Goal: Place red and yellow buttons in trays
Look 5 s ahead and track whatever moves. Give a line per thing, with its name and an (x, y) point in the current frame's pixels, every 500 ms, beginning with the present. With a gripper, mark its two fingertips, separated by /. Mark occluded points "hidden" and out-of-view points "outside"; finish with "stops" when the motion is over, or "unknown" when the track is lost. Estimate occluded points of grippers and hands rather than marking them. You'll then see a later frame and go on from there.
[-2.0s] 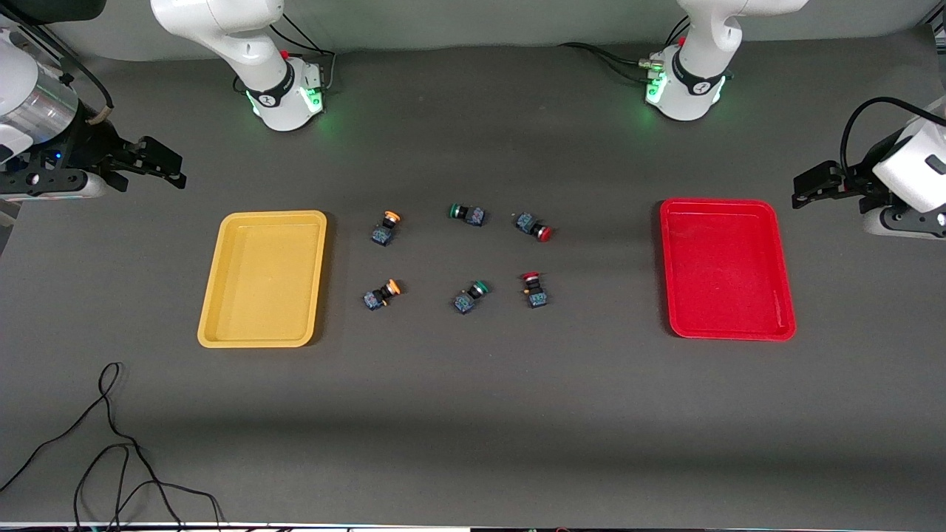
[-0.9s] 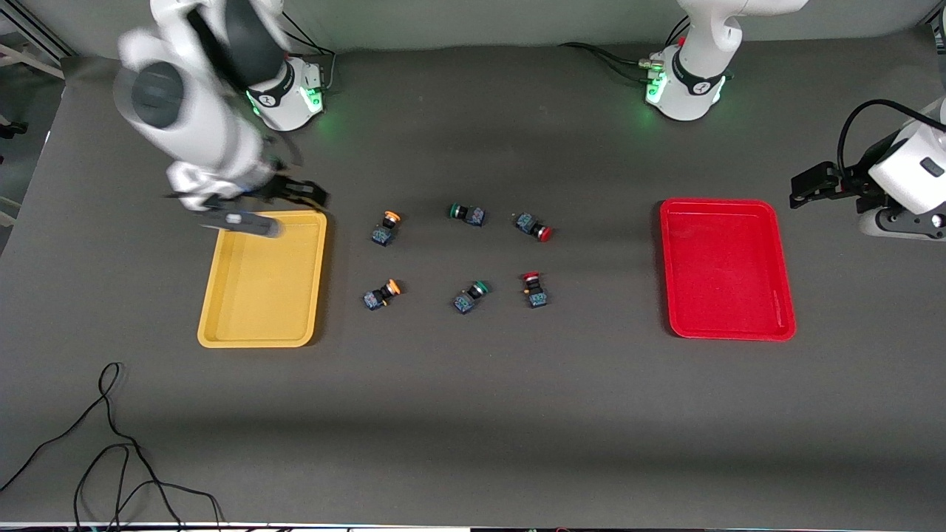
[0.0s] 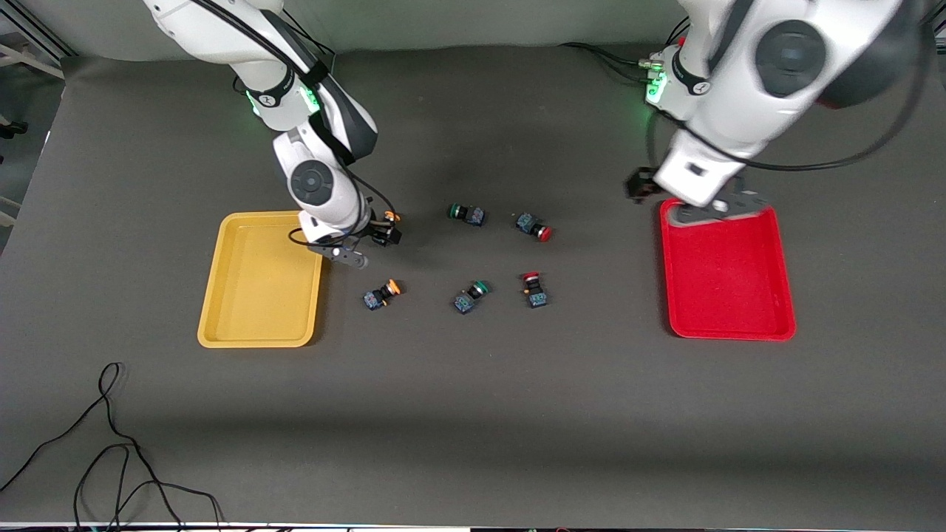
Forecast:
yellow-capped push button: (384, 228) (384, 228) (384, 228) (325, 232) (271, 245) (261, 250) stops
red-capped push button: (532, 226) (532, 226) (532, 226) (532, 226) hidden hidden (653, 214) (685, 230) (717, 253) (710, 267) hidden
robot's left gripper: (637, 199)/(688, 190) (528, 189)/(571, 171) (509, 204)/(545, 182) (518, 229)/(549, 208) (522, 239)/(547, 221) (532, 243)/(542, 235) (585, 234)/(600, 230) (706, 238)/(721, 237) (704, 270)/(718, 270) (709, 273)/(746, 272) (694, 267)/(742, 266)
robot's right gripper: (357, 227)/(391, 239) (364, 225)/(396, 237) (372, 232)/(386, 237) (315, 240)/(331, 246) (251, 248)/(267, 253) (249, 254)/(269, 259) (258, 269)/(291, 284) (345, 273)/(371, 300) (369, 279)/(394, 306) (366, 284)/(388, 306) (370, 292)/(383, 305)

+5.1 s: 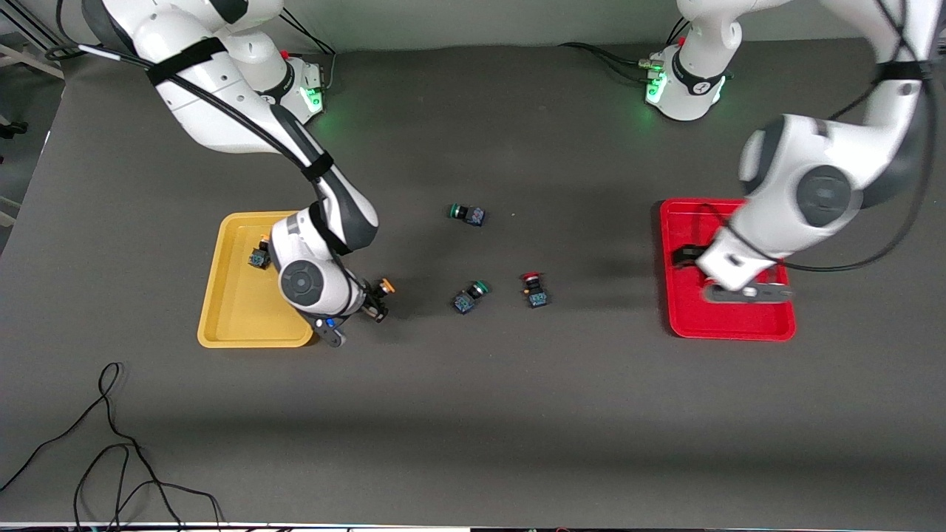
yellow-capped push button: (377, 293) (297, 295) (278, 289) stops
red-capped push button: (534, 290) (534, 290) hidden hidden hidden hidden (744, 258) (757, 268) stops
robot's left gripper: (681, 267)/(728, 266) (545, 273)/(589, 268) (521, 303)/(560, 296) (527, 304)/(547, 298) (540, 304)/(556, 298) (626, 280)/(646, 275) (743, 276)/(762, 275) (746, 282)/(766, 283) (781, 275)/(828, 275) (835, 240)/(893, 240) (814, 207)/(878, 210)
robot's right gripper: (367, 293)/(380, 305) (292, 296)/(310, 306) (266, 285)/(283, 291) (250, 282)/(285, 295) (211, 259)/(252, 271) (154, 207)/(202, 206) (121, 188)/(174, 184) (131, 200)/(185, 195) (130, 201)/(184, 196) (127, 201)/(180, 197) (121, 201)/(175, 197)

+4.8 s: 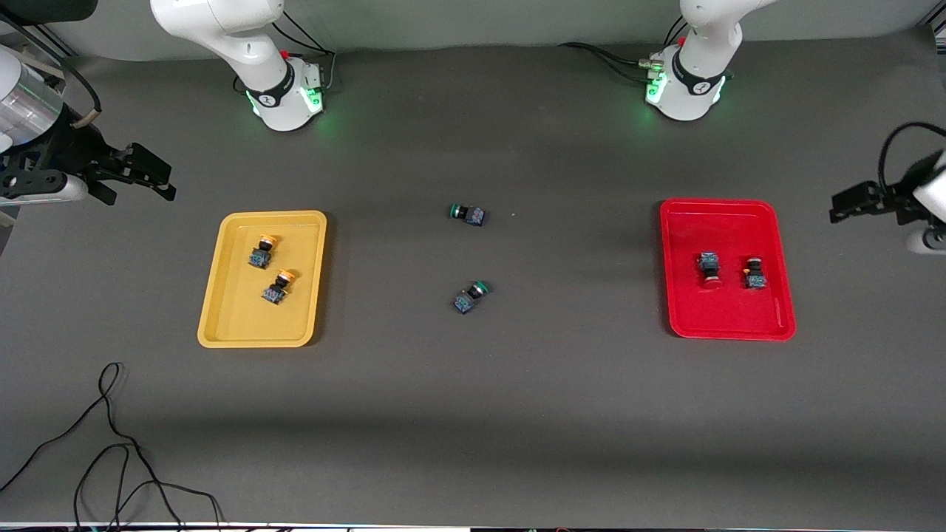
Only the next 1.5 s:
robot's left gripper: (836, 219)/(898, 220) (798, 205)/(861, 209) stops

